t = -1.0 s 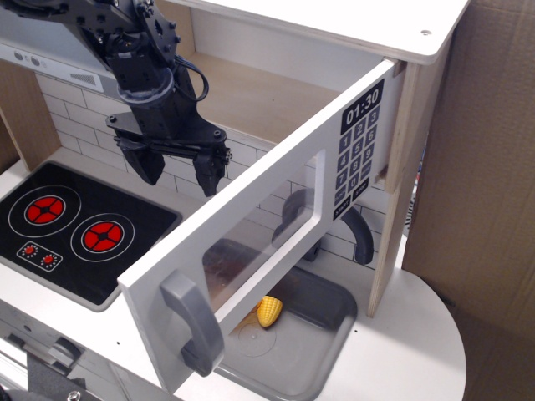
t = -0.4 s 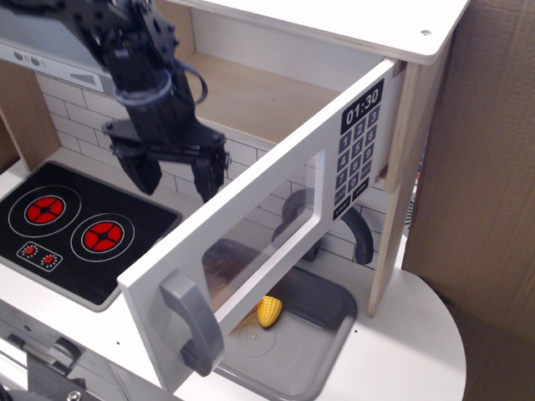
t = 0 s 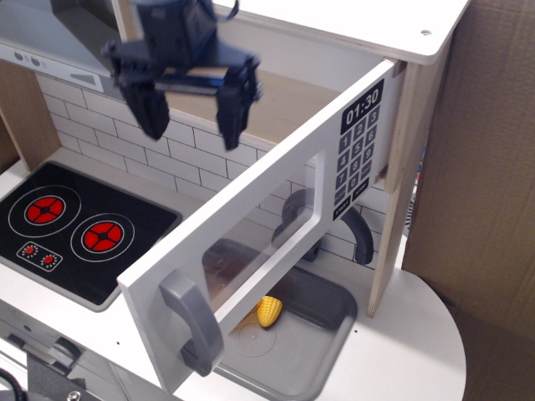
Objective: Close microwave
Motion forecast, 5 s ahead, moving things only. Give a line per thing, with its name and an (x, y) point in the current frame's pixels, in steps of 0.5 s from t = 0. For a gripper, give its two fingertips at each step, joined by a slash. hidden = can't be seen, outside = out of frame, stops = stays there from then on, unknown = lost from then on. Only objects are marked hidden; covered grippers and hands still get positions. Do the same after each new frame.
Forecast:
white microwave door: (264, 226) (264, 226) (267, 227) (249, 201) (226, 136) (226, 133) (226, 133) (226, 133) (226, 133) (231, 117) (242, 98)
black robot gripper: (156, 139)/(231, 149) (215, 146)/(305, 152) (252, 167)/(344, 183) (205, 140)/(281, 164) (151, 103)/(216, 126) (114, 69)/(189, 99) (139, 135)/(227, 162) (177, 199)/(255, 209) (185, 190)/(256, 199) (188, 163)/(252, 177) (195, 138)/(253, 153)

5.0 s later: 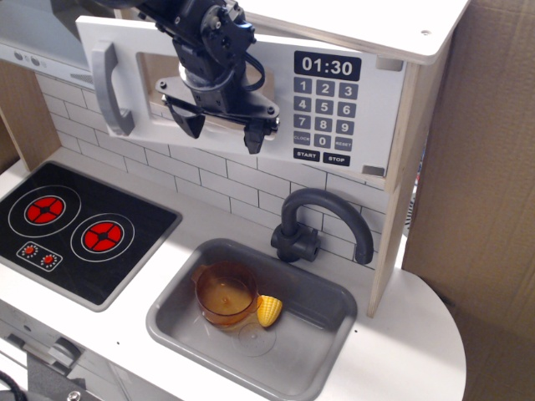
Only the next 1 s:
white microwave door: (242, 98) (251, 89) (260, 81)
black robot gripper: (195, 138)/(253, 153) (203, 126)/(259, 142) (210, 115)/(264, 132)

